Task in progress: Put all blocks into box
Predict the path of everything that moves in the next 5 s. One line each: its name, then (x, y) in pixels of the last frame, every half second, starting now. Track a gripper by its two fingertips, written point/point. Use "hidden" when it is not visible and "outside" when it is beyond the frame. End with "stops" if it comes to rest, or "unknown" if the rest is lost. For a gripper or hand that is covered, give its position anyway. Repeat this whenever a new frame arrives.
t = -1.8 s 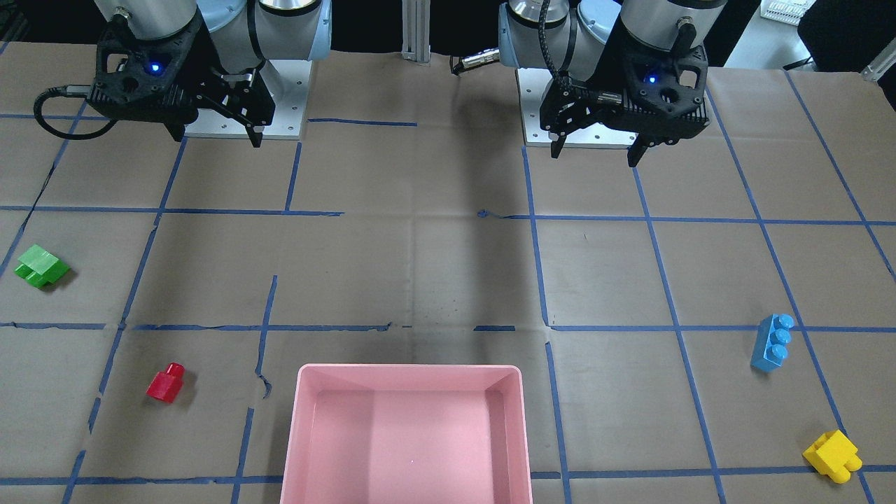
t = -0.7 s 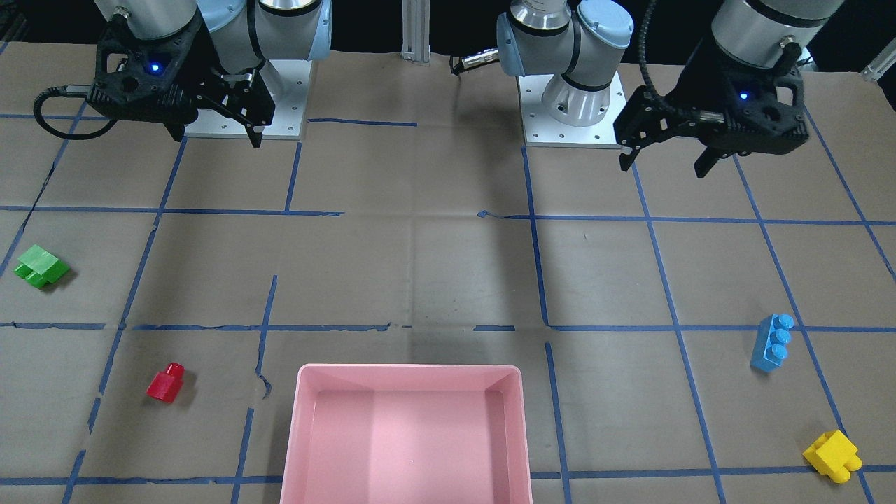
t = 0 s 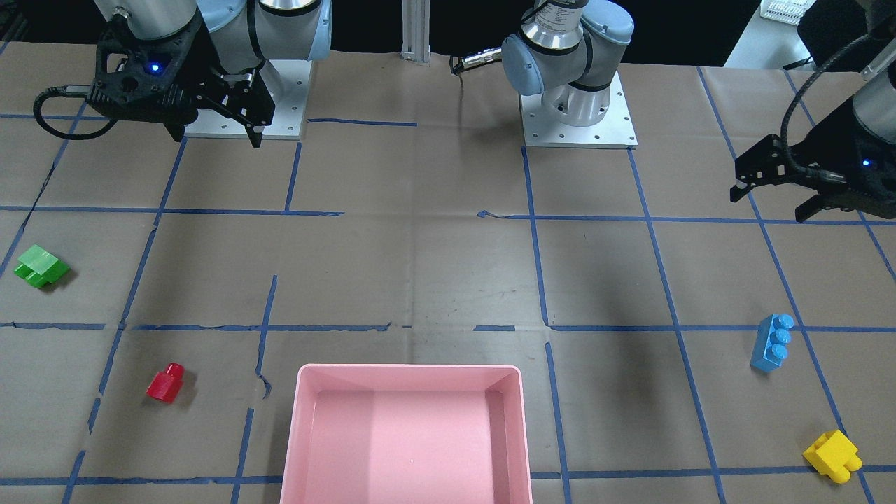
blue block: (771, 342) (771, 342) (771, 342) (771, 342) (771, 342) (777, 350) (725, 374) (645, 405) (564, 421) (500, 416) (467, 426)
robot's left gripper: (790, 218)/(730, 200) (813, 267)/(758, 243) (839, 319)/(786, 292) (823, 341)/(775, 315) (793, 344)/(752, 320) (788, 343)/(763, 328) (782, 368)/(763, 354) (692, 410)/(674, 390) (587, 423)/(571, 400) (523, 419)/(511, 396) (467, 427)/(460, 405)
robot's right gripper: (257, 145)/(187, 140) (258, 145)/(187, 140) (252, 148)/(181, 143) (171, 165)/(100, 158) (78, 189)/(12, 178) outside outside outside (28, 269)/outside (45, 277)/(6, 255) (52, 279)/(14, 258)

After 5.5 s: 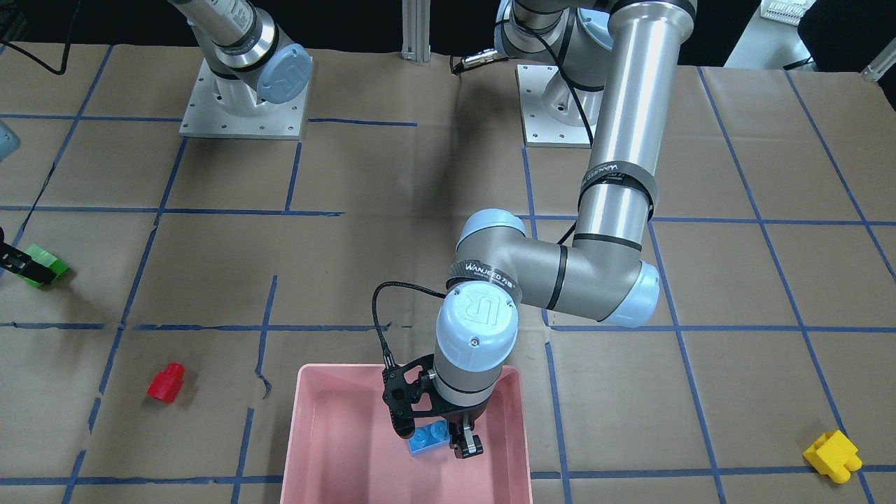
green block: (41, 266) (25, 266) (110, 306) (194, 347) (268, 384) (319, 414) (371, 444) stops
yellow block: (833, 455) (833, 455) (833, 455) (833, 455) (833, 455) (833, 455) (833, 455) (827, 452) (820, 450) (805, 444) (749, 439)
robot's left gripper: (454, 441)/(446, 412) (482, 449)/(461, 390) (589, 415)/(543, 356) (765, 403)/(699, 358) (859, 426)/(799, 382) (872, 449)/(819, 403) (869, 468)/(819, 420) (858, 473)/(811, 426) (845, 470)/(808, 432) (820, 457)/(810, 446) (773, 442)/(770, 439)
robot's right gripper: (51, 279)/(20, 262) (30, 279)/(1, 263) (13, 292)/outside (139, 331)/(89, 327) (336, 392)/(289, 391) (409, 430)/(357, 429) (377, 436)/(312, 434) (212, 440)/(140, 430) (153, 400)/(95, 382) (191, 374)/(142, 357) (200, 375)/(153, 359)

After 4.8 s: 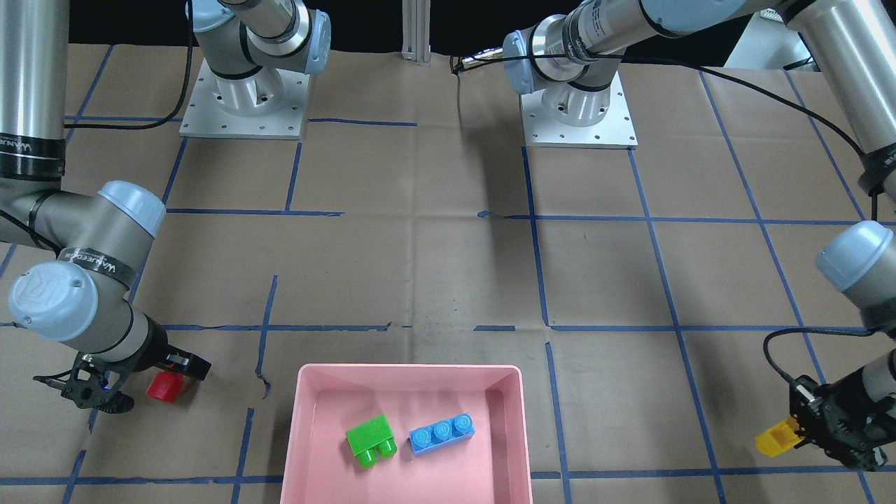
yellow block: (783, 437) (682, 444) (557, 439) (472, 441) (470, 460) (469, 472) stops
red block: (167, 382) (167, 382) (160, 388) (150, 399) (133, 421) (152, 439) (241, 452) (330, 464) (383, 479) (397, 483) (400, 482)
robot's left gripper: (795, 443)/(792, 440) (701, 447)/(698, 443) (536, 437)/(533, 434) (463, 441)/(452, 429) (490, 432)/(450, 391) (578, 342)/(517, 299) (629, 255)/(559, 225) (634, 215)/(565, 200) (626, 207)/(560, 195) stops
robot's right gripper: (201, 373)/(153, 357) (195, 382)/(152, 366) (185, 382)/(166, 375) (162, 396)/(142, 390) (116, 415)/(94, 408) (203, 432)/(177, 427) (369, 449)/(341, 449) (407, 454)/(354, 454) (411, 443)/(347, 440) (404, 425)/(340, 423) (316, 372)/(242, 372)

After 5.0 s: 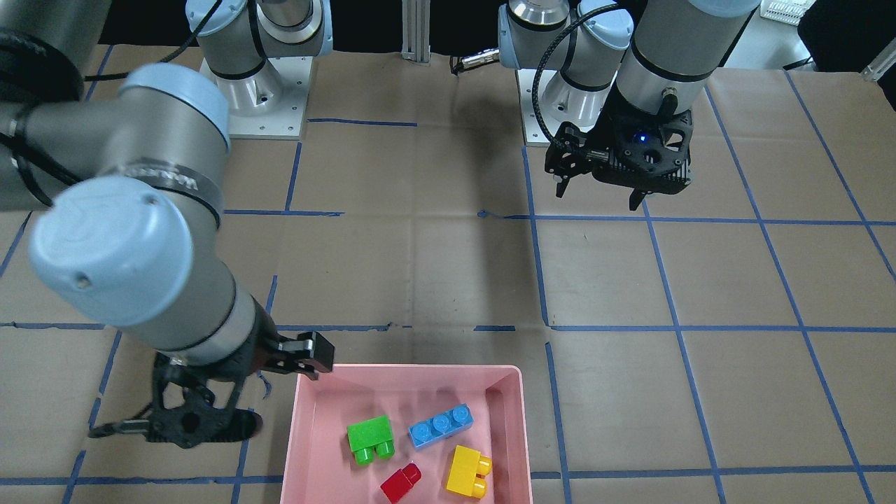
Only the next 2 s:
robot's right gripper: (316, 372)/(242, 372) (245, 250)/(171, 248) (255, 190)/(183, 187) (254, 173)/(183, 169) (256, 170)/(183, 166)

